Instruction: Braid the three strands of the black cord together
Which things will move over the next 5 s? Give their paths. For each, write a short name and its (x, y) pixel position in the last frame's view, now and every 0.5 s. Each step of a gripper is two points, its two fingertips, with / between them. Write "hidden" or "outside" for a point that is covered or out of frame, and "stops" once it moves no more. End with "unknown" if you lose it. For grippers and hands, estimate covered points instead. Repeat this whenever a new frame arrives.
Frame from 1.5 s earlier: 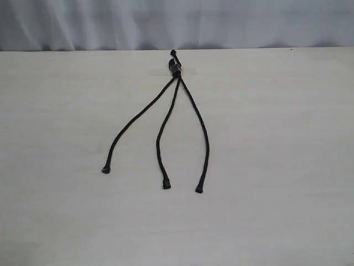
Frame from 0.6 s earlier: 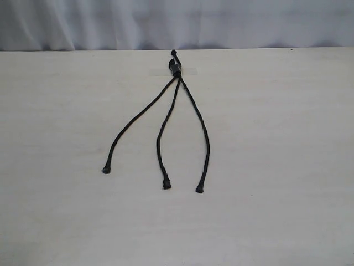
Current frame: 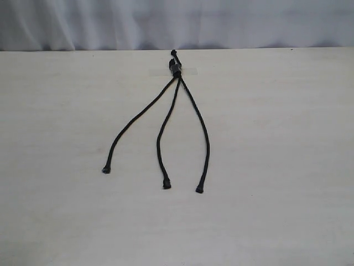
black three-strand cord: (168, 121) (168, 121) (168, 121) (168, 121) (168, 121) (168, 121) (168, 121) (168, 121) (169, 121) (168, 120) (161, 115)
robot's right gripper: outside outside outside outside (318, 133)/(321, 133) (231, 126)/(233, 125) (167, 139)/(169, 138) (151, 152)/(169, 145) (160, 169)/(177, 162) (161, 160)/(163, 159) (111, 118)/(113, 119)

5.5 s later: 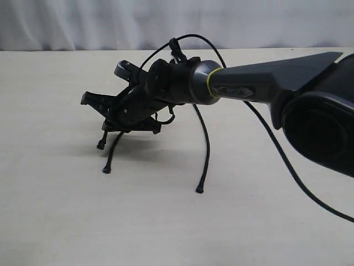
black three-strand cord: (159, 115) (161, 118) (170, 120) stops
robot's left gripper: outside outside outside outside outside outside outside outside (108, 142)/(108, 142) (125, 164)/(125, 164) (112, 167)/(112, 167)
robot's right gripper: (106, 125)/(108, 126) (116, 143)/(118, 143) (142, 148)/(144, 149) (135, 148)/(152, 149) (137, 129)/(157, 129) (165, 129)/(167, 128) (182, 121)/(184, 120) (186, 122)/(187, 122) (188, 133)/(190, 133) (181, 133)/(182, 133) (168, 141)/(180, 140)

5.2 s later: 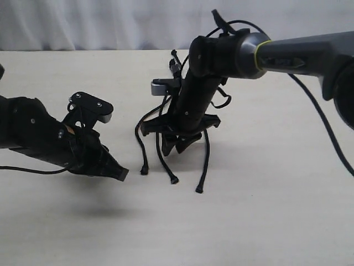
black three-strand cord: (173, 121) (176, 119) (179, 118) (181, 116) (184, 117) (187, 119) (188, 119) (188, 119) (188, 119) (188, 119) (185, 118)
robot's right gripper: (163, 153)/(177, 151) (170, 161)/(174, 160) (199, 151)/(201, 150) (228, 130)/(230, 129) (238, 145)/(240, 144) (234, 150)/(237, 149) (225, 144)/(242, 139) (203, 144)/(221, 144) (196, 161)/(214, 159) (205, 160)/(207, 160) (188, 149)/(191, 150)

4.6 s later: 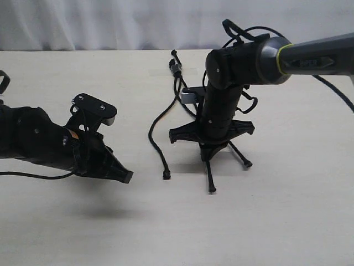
black three-strand cord: (188, 119) (184, 117) (173, 117) (172, 119) (171, 120) (171, 120) (172, 120) stops
robot's left gripper: (115, 165)/(115, 165) (115, 167)/(115, 167) (115, 169)/(115, 169) (115, 169)/(115, 169) (115, 169)/(115, 169) (115, 169)/(115, 169) (120, 174)/(120, 174) (123, 177)/(123, 177) (133, 149)/(133, 149) (130, 167)/(130, 167) (132, 180)/(132, 180)
robot's right gripper: (204, 157)/(206, 157) (184, 148)/(186, 148) (151, 137)/(154, 138) (137, 142)/(146, 145) (148, 146)/(164, 147) (150, 164)/(156, 164) (156, 162)/(159, 162) (168, 156)/(170, 156) stops

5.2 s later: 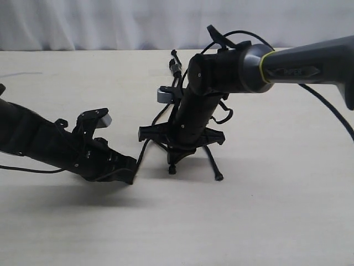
black three-strand cord: (175, 121) (182, 121) (186, 120) (189, 120) (189, 120) (185, 122) (175, 124) stops
robot's left gripper: (133, 180)/(133, 180) (146, 186)/(146, 186) (150, 187)/(150, 187) (150, 188)/(150, 188) (150, 188)/(150, 188) (151, 189)/(151, 189) (151, 189)/(151, 189) (151, 189)/(151, 189) (151, 190)/(151, 190) (152, 189)/(152, 189) (149, 186)/(162, 188)
robot's right gripper: (170, 160)/(172, 160) (192, 155)/(195, 155) (214, 152)/(216, 151) (236, 141)/(238, 139) (235, 153)/(237, 152) (215, 166)/(217, 165) (186, 175)/(188, 175) (173, 176)/(183, 174) (172, 166)/(191, 163) (172, 155)/(191, 152) (174, 145)/(194, 143)

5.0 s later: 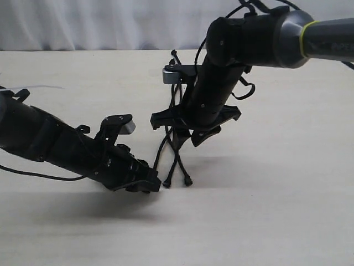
robot's left gripper: (149, 186)/(162, 188) (119, 148)/(119, 148) (52, 143)/(53, 143) outside outside outside outside outside outside outside outside
robot's right gripper: (174, 145)/(194, 143) (246, 157)/(248, 157) (334, 166)/(336, 165) outside outside outside outside stops

